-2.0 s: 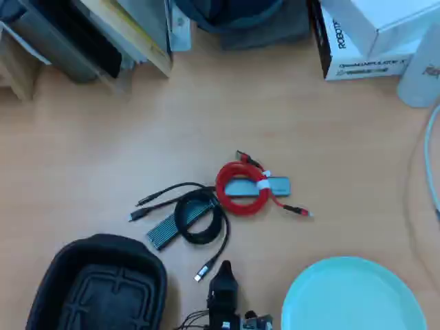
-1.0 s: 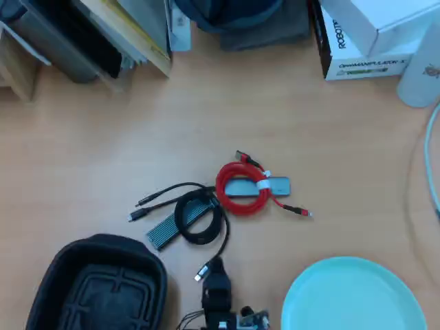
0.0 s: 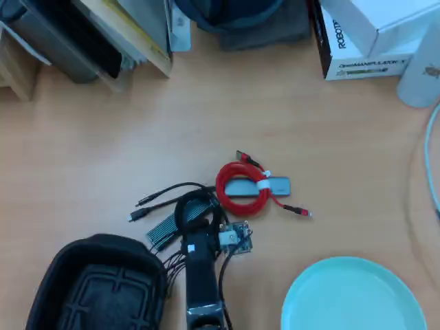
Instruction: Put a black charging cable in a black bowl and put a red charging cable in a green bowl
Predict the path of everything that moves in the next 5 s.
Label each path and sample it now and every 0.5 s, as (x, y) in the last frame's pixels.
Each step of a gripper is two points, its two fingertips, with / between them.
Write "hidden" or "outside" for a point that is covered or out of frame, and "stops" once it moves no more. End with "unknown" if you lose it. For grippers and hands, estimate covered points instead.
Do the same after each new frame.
black coiled charging cable: (197, 220) (197, 220) (197, 220) (197, 220) (197, 220) (197, 221) (197, 222) (197, 222) (193, 219) (188, 217) (179, 221)
black robot gripper: (199, 217)/(199, 223) (196, 213)/(198, 230) (193, 207)/(196, 233) (192, 202)/(193, 232) (192, 204)/(193, 231) (195, 209)/(195, 230) (197, 213)/(197, 228) (196, 220)/(196, 227) (193, 219)/(194, 226) (191, 218)/(192, 226) (183, 223)/(185, 230)

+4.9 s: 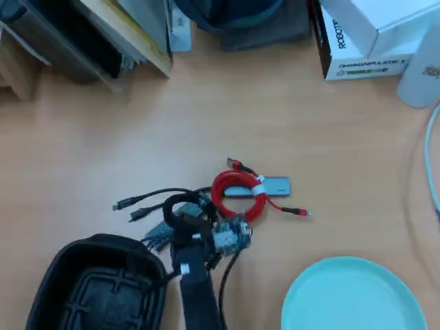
black coiled charging cable: (184, 215) (159, 244) (134, 273) (109, 302) (111, 311) (114, 310) (115, 308) stops
black robot gripper: (188, 217)/(190, 225) (163, 244)/(165, 250) (137, 271)/(141, 276) (112, 298)/(117, 302) (107, 301)/(118, 308) (109, 289)/(123, 304) (141, 252)/(148, 267) (174, 214)/(173, 230) (209, 197)/(206, 215) (231, 187)/(226, 209) (232, 187)/(227, 215)

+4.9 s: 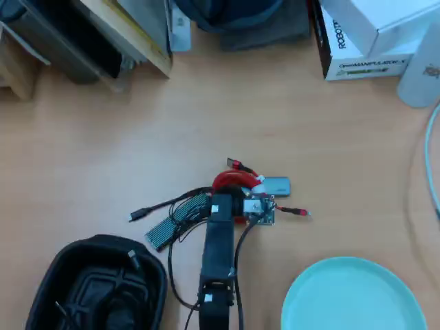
red coiled charging cable: (244, 195) (244, 195) (244, 195) (244, 196) (243, 201) (238, 203) (231, 200) (232, 211) (281, 248) (329, 286) (331, 297)
black robot gripper: (232, 186)/(228, 214) (231, 189)/(227, 216) (230, 192)/(227, 218) (229, 196)/(226, 219) (227, 204)/(226, 219) (224, 206)/(224, 214) (215, 198)/(215, 206) (214, 212)/(215, 219) (265, 242)/(263, 248) (317, 271)/(310, 277) (319, 276)/(307, 284)

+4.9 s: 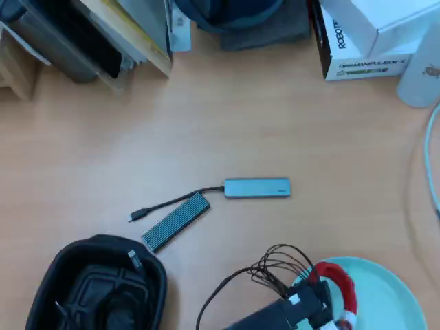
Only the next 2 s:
red coiled charging cable: (331, 296) (328, 301) (325, 305) stops
black robot gripper: (324, 281)/(311, 289) (298, 257)/(288, 264) (272, 232)/(264, 238) (249, 236)/(244, 241) (228, 258)/(227, 262)

